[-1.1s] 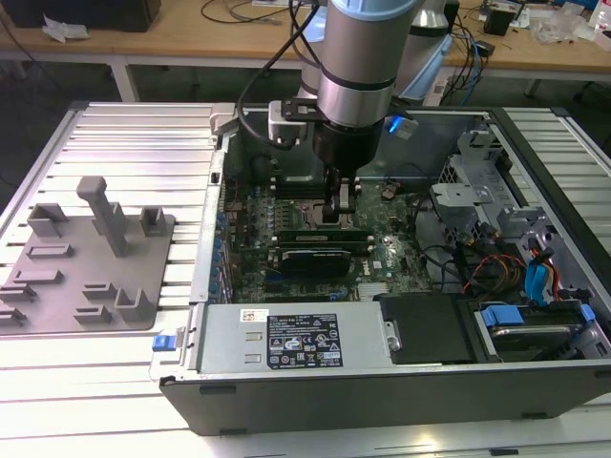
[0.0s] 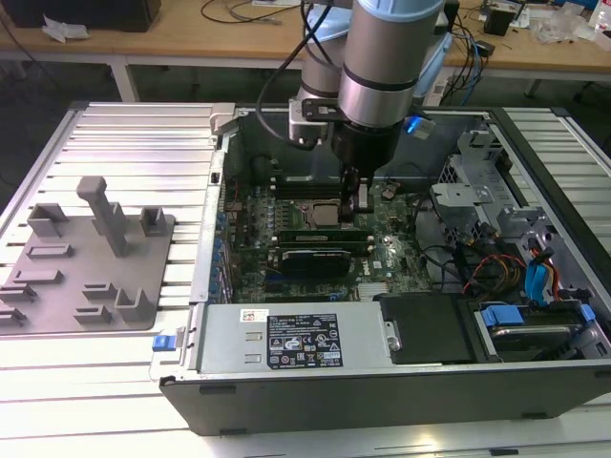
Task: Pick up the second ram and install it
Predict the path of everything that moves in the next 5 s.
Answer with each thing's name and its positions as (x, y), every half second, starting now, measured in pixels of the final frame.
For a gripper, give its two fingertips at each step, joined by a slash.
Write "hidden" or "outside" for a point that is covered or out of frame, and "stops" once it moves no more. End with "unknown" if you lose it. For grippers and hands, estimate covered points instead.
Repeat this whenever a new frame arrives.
gripper: (342, 231)/(342, 231) (350, 231)/(350, 231) (360, 233)/(360, 233) (361, 233)/(361, 233) (361, 237)/(361, 237) stops

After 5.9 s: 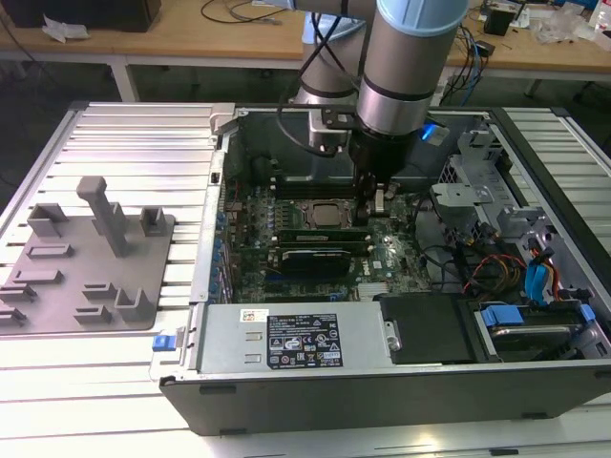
gripper: (355, 235)/(355, 235) (342, 235)/(342, 235) (329, 235)/(329, 235) (315, 236)/(315, 236) (306, 236)/(306, 236) (296, 236)/(296, 236) (287, 236)/(287, 236) (289, 236)/(289, 236) (299, 240)/(299, 240) stops

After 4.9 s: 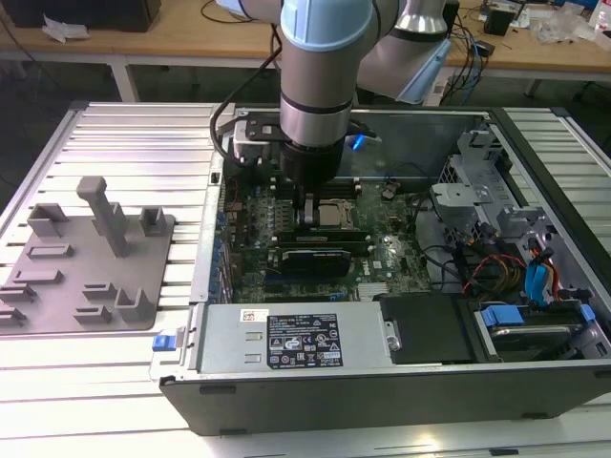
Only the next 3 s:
gripper: (298, 243)/(298, 243) (298, 244)/(298, 244) (298, 244)/(298, 244) (298, 243)/(298, 243) (300, 228)/(300, 228) (316, 227)/(316, 227) (330, 227)/(330, 227)

